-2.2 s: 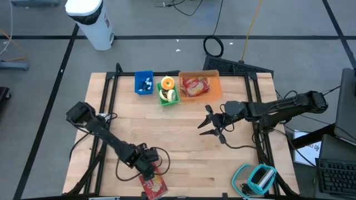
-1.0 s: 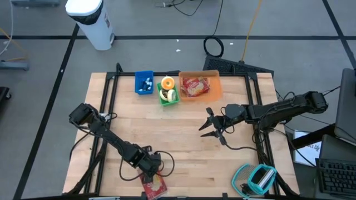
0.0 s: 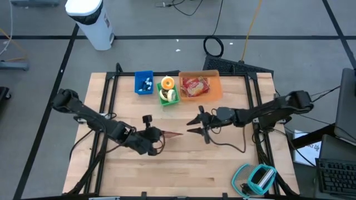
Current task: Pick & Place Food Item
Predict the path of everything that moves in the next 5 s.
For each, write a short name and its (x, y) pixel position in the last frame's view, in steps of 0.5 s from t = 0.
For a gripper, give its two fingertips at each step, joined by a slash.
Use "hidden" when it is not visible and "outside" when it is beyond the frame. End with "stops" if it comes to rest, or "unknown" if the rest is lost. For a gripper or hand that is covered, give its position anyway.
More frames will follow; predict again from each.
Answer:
red snack packet: (166, 135) (170, 133) (171, 132) (171, 132) (182, 111) (192, 88) (191, 84) (191, 81) (191, 81) (194, 84) (196, 85)
robot's left gripper: (165, 131)/(165, 131) (167, 128)/(167, 128) (169, 128)/(169, 128) (171, 128)/(171, 128) (158, 120)/(158, 122) (161, 126)/(161, 127) (163, 123)/(163, 124) (163, 121)/(164, 122) stops
robot's right gripper: (188, 130)/(187, 125) (174, 134)/(173, 125) (169, 131)/(169, 126) (170, 129)/(170, 129) (174, 120)/(174, 119) (204, 79)/(204, 79) (201, 76)/(201, 76) (196, 77)/(196, 77) (195, 80)/(196, 80) (197, 86)/(201, 83) (202, 85)/(206, 82)

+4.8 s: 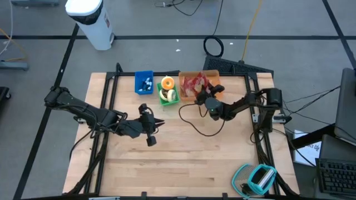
robot's left gripper: (164, 121)/(165, 122) (165, 121)/(165, 122) (165, 121)/(165, 122) (165, 119)/(165, 121) (162, 119)/(163, 121) (146, 116)/(146, 118) (144, 112)/(144, 113) (140, 113)/(140, 114) stops
robot's right gripper: (202, 85)/(207, 82) (201, 85)/(207, 82) (196, 90)/(201, 87) (202, 87)/(210, 82) (218, 85)/(226, 78) (230, 96)/(237, 89) (230, 100)/(235, 92) (232, 101)/(236, 93) (232, 105)/(235, 96) (226, 106)/(229, 97) (223, 110)/(226, 101)

